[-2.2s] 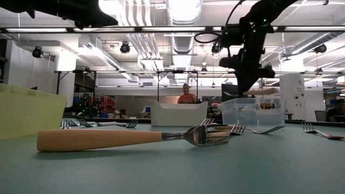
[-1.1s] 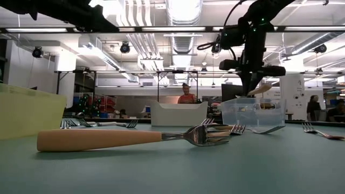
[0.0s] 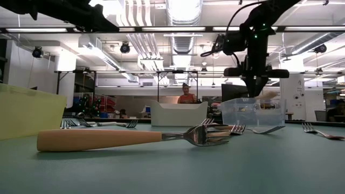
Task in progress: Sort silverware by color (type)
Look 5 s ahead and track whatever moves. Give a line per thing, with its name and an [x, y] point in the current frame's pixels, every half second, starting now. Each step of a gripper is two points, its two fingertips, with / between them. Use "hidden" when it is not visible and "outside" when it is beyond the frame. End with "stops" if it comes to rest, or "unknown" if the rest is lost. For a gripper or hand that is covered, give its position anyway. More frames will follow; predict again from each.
wooden-handled fork: [261, 98] [263, 100] [263, 100] [262, 100] [261, 100] [254, 100] [248, 100] [248, 100] [249, 102] [252, 106] [251, 105]
robot's left gripper: [119, 30]/[119, 30] [119, 30]/[119, 30] [119, 29]/[119, 29] [119, 25]/[119, 25] [119, 25]/[119, 25] stops
robot's right gripper: [253, 100]/[254, 100] [253, 102]/[254, 102] [252, 102]/[253, 102] [251, 102]/[252, 102] [251, 102]/[251, 102] [247, 101]/[248, 101] [239, 100]/[240, 100] [238, 100]/[238, 100] [242, 105]/[243, 105] stops

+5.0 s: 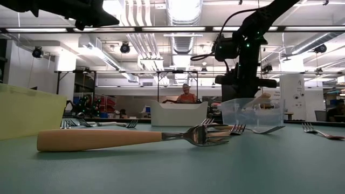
wooden-handled fork: [252, 105] [246, 107] [242, 110] stops
robot's right gripper: [242, 108]/[243, 108] [238, 102]/[238, 102] [236, 101]/[237, 101] [233, 98]/[234, 98] [241, 99]/[242, 99] [243, 104]/[252, 104] [237, 108]/[249, 108] [237, 110]/[249, 110] [239, 119]/[251, 119] [237, 122]/[247, 122] [240, 122]/[243, 122]

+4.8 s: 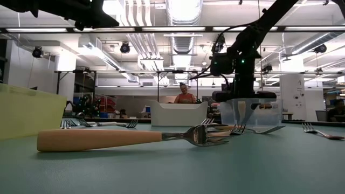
wooden-handled fork: [241, 112] [245, 112] [241, 107] [245, 98] [246, 96] [248, 95] [249, 99] [244, 106] [244, 117] [244, 122] [245, 122]
clear plastic bin: [251, 113] [249, 113] [244, 113] stops
robot's right gripper: [239, 122]/[244, 122] [239, 121]/[240, 121] [234, 116]/[235, 116] [235, 106]/[237, 106] [226, 99]/[226, 99] [231, 95]/[232, 95] [232, 101]/[232, 101] [230, 104]/[231, 104] [230, 105]/[231, 105] [230, 97]/[232, 97] [236, 106]/[236, 106]

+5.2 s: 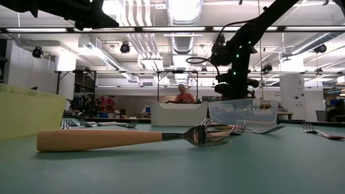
robot's left gripper: [119, 25]/[119, 25] [119, 25]/[119, 25] [119, 25]/[119, 25] [119, 25]/[119, 25] [119, 25]/[119, 25] [119, 24]/[119, 24] [119, 24]/[119, 24] [119, 24]/[119, 24] [119, 24]/[119, 24] [132, 44]/[132, 44] [132, 74]/[132, 74]
robot's right gripper: [236, 108]/[236, 108] [246, 107]/[246, 107] [257, 104]/[257, 104] [282, 100]/[282, 100] [273, 104]/[273, 104] [259, 84]/[259, 84] [236, 93]/[236, 93] [244, 107]/[244, 107] [242, 91]/[242, 91] [228, 69]/[228, 69] [223, 58]/[223, 58]

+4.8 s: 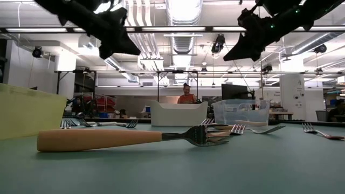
robot's left gripper: [140, 55]/[140, 55] [124, 100]/[124, 100] [119, 115]/[118, 115] [122, 118]/[118, 120] [127, 118]/[122, 120] [128, 119]/[123, 121] [128, 122]/[122, 124] [127, 125]/[122, 127] [123, 127]/[121, 128] [120, 121]/[120, 121] [130, 101]/[130, 101]

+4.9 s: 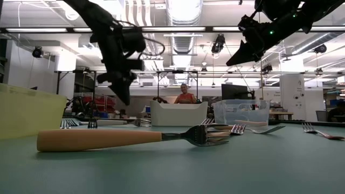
robot's left gripper: [129, 102]/[129, 102] [127, 116]/[126, 116] [127, 117]/[124, 118] [124, 124]/[122, 123] [121, 125]/[120, 125] [120, 125]/[120, 125] [121, 125]/[121, 125] [123, 125]/[123, 126] [124, 121]/[122, 122] [124, 119]/[124, 119] [125, 119]/[125, 119]

